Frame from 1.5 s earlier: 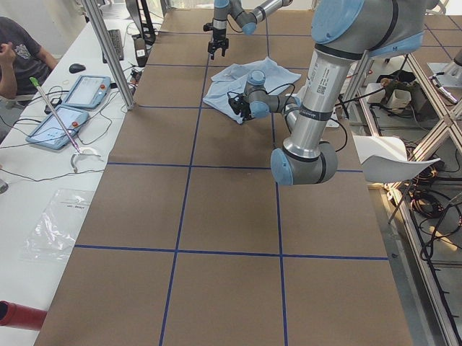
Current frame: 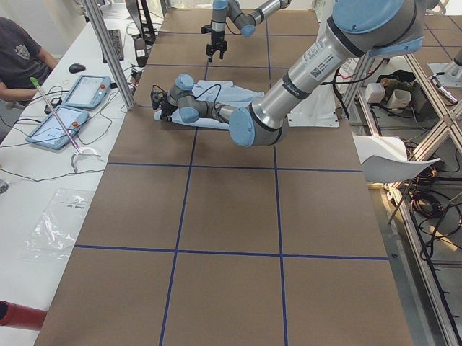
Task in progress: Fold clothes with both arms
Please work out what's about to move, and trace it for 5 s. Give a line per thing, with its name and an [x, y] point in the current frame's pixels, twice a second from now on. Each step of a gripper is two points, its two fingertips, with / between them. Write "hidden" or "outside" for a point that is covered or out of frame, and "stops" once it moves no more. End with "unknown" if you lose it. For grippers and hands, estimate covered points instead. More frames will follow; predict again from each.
robot's left gripper: [162, 118]/[162, 118] [170, 119]/[169, 109] [186, 124]/[186, 114] [188, 130]/[189, 120] [190, 134]/[190, 123] [190, 135]/[191, 124] [191, 133]/[191, 123] [191, 131]/[191, 121] stops
robot's right gripper: [211, 62]/[221, 59] [214, 72]/[223, 69] [227, 85]/[233, 80] [244, 93]/[245, 85] [252, 98]/[249, 87] [253, 99]/[249, 88] [251, 91]/[247, 79] [253, 81]/[249, 69] [249, 82]/[247, 70] [247, 88]/[255, 81] [248, 91]/[260, 89]

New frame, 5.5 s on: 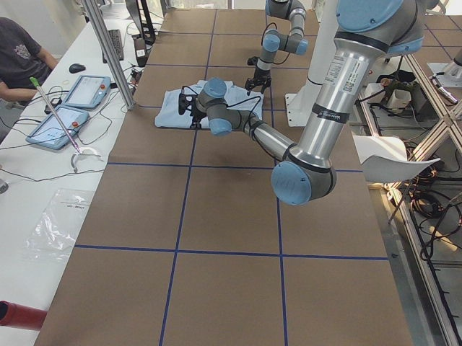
robot's left gripper: [192, 127]/[192, 116] [191, 126]/[191, 115] [191, 126]/[191, 115] [190, 125]/[190, 114] [190, 125]/[190, 114] [191, 126]/[191, 115] [211, 122]/[209, 111] [252, 123]/[248, 114] [268, 126]/[263, 118] stops

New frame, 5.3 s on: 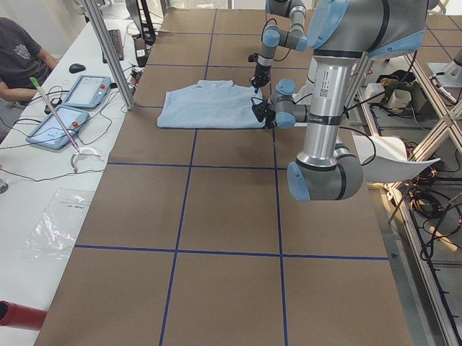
robot's left gripper: [264, 128]/[260, 120] [264, 128]/[260, 121] [263, 120]/[262, 119] [268, 100]/[268, 100] [260, 81]/[260, 80] [219, 93]/[219, 93] [198, 110]/[198, 110] [185, 120]/[183, 113] [184, 125]/[183, 115] [172, 145]/[175, 134] [161, 185]/[169, 173]
robot's right gripper: [256, 93]/[257, 93] [256, 93]/[257, 93] [256, 93]/[257, 92] [265, 85]/[266, 85] [264, 69]/[264, 69] [226, 75]/[227, 75] [201, 88]/[201, 88] [184, 85]/[191, 82] [182, 69]/[192, 64] [193, 47]/[199, 41] [204, 24]/[207, 19]

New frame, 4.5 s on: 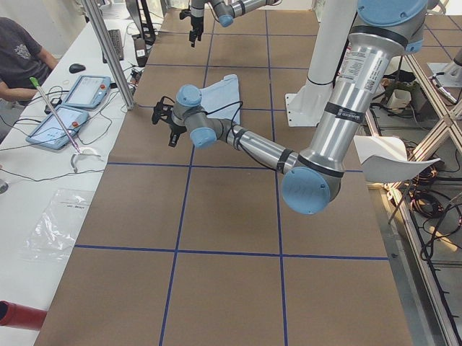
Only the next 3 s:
robot's left gripper: [172, 145]/[175, 135] [161, 185]/[169, 174] [158, 227]/[173, 207] [175, 244]/[187, 220] [190, 245]/[200, 220] [191, 244]/[201, 219] [188, 239]/[199, 214]
robot's right gripper: [194, 47]/[199, 41] [205, 24]/[207, 18] [217, 13]/[216, 7] [223, 8]/[221, 1] stops

